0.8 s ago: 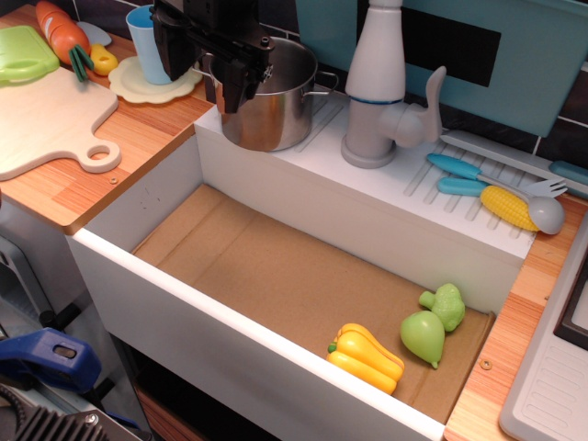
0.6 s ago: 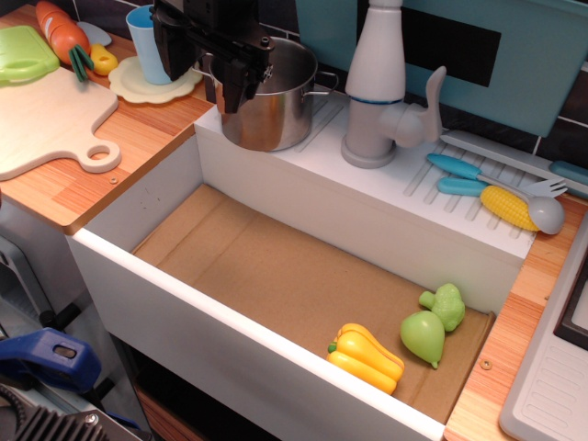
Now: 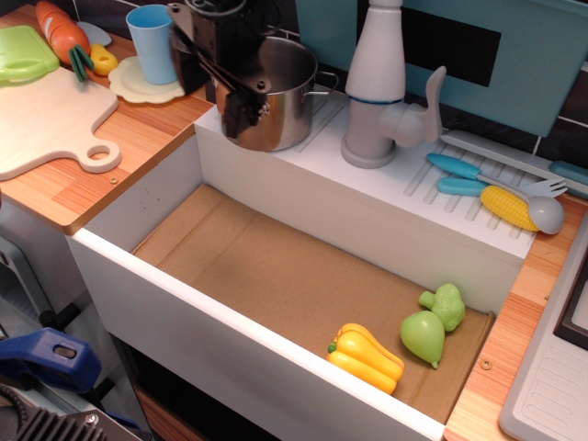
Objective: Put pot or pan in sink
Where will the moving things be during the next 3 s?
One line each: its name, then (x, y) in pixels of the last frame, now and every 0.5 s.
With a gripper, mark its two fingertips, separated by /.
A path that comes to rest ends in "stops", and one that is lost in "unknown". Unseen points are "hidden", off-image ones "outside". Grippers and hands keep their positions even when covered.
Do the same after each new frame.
stainless steel pot: (265, 94) (262, 94) (248, 96) (234, 98) (220, 99) (181, 137) (196, 198)
black robot gripper: (231, 137)/(187, 93) (249, 120)/(230, 77) (251, 124)/(235, 91) (253, 128)/(239, 106) (254, 132)/(243, 121) (232, 174)/(220, 163) (247, 232)/(236, 221)

